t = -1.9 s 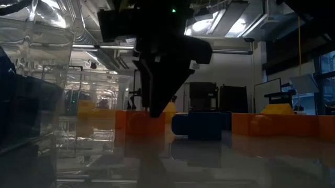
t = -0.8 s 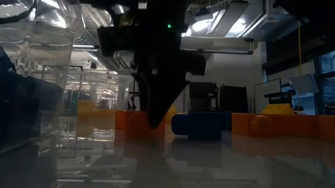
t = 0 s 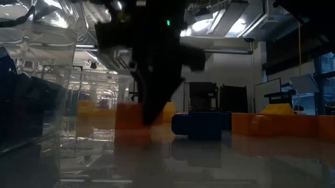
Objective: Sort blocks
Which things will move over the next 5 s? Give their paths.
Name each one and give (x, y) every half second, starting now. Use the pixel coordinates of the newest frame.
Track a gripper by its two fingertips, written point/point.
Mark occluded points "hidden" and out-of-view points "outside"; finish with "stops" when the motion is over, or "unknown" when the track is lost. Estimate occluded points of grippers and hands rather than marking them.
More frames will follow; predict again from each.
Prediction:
orange block: (140, 115) (150, 74) (144, 48) (151, 24) (155, 10) hidden hidden hidden hidden hidden hidden
robot's left gripper: outside outside outside outside outside outside (125, 15)/(118, 7) (126, 12)/(121, 3) (127, 12)/(122, 3) (140, 29)/(140, 24) (149, 42)/(149, 38)
robot's right gripper: (148, 124)/(143, 119) (157, 84)/(152, 82) (150, 56)/(148, 54) (148, 47)/(145, 52) (184, 0)/(179, 10) outside outside outside outside outside outside

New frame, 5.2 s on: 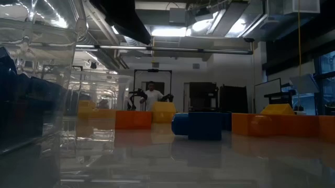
orange block: (133, 120) (133, 120) (133, 120) (133, 120) (134, 119) (135, 119) (136, 119) (137, 119) (140, 115) (167, 55) hidden
clear plastic bin of blue blocks: (36, 77) (36, 77) (35, 77) (31, 75) (26, 71) stops
robot's left gripper: (149, 42)/(149, 39) (151, 62)/(150, 58) (148, 96)/(143, 97) (138, 100)/(130, 102) (134, 104)/(124, 108) (138, 106)/(131, 115) (133, 105)/(126, 114) (135, 109)/(129, 118) (136, 115)/(135, 117) (153, 75)/(152, 77) outside

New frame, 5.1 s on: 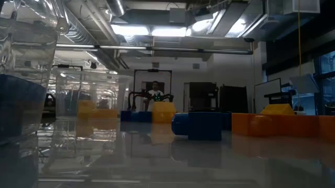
robot's left gripper: outside outside outside outside outside outside outside outside outside (180, 68)/(172, 62) (197, 68)/(193, 63)

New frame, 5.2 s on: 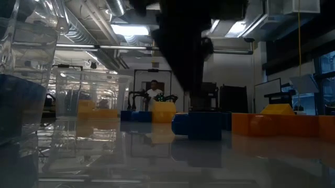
blue block: (197, 126) (202, 125) (202, 125) (201, 125) (187, 92) hidden hidden hidden (3, 42) stops
robot's left gripper: (194, 93)/(187, 91) (195, 106)/(188, 110) (214, 107)/(208, 109) (207, 131)/(200, 137) (194, 105)/(190, 107) (137, 9)/(131, 1) outside outside outside outside outside
robot's right gripper: outside outside outside outside outside (249, 22)/(246, 19) (238, 32)/(236, 30) (240, 36)/(237, 35) (236, 51)/(235, 50) (239, 66)/(241, 65) (235, 90)/(239, 89)

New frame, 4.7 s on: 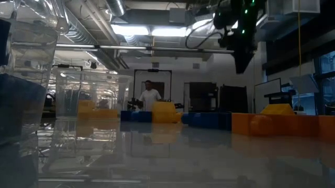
clear plastic bin of blue blocks: (26, 71) (26, 71) (26, 71) (24, 69) (18, 62) (14, 63) (17, 68) stops
robot's left gripper: outside outside (86, 29)/(74, 27) (92, 57)/(79, 59) (94, 53)/(80, 57) (98, 40)/(84, 41) stops
robot's right gripper: (239, 73)/(242, 72) (236, 94)/(240, 93) (235, 97)/(242, 95) (235, 97)/(246, 97) (235, 105)/(245, 105) (232, 103)/(242, 103) (230, 103)/(238, 103) (224, 100)/(234, 100) (218, 98)/(228, 100) (257, 85)/(265, 84) (256, 81)/(266, 79)

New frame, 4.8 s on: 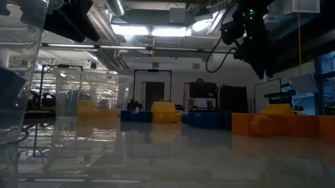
robot's left gripper: (98, 39)/(84, 41) (98, 39)/(84, 41) (98, 39)/(85, 41) (97, 41)/(83, 43) (95, 43)/(81, 46) (95, 43)/(81, 46) (95, 43)/(81, 46) (95, 44)/(81, 46) (94, 45)/(79, 47) (93, 46)/(78, 49) (89, 51)/(74, 54)
robot's right gripper: (263, 79)/(272, 77) (251, 87)/(258, 87) (255, 103)/(265, 103) (256, 113)/(268, 112) (258, 114)/(270, 113) (255, 113)/(267, 112) (255, 113)/(267, 113) (253, 113)/(266, 113) (253, 123)/(265, 122) (253, 123)/(261, 122) (253, 124)/(260, 123)

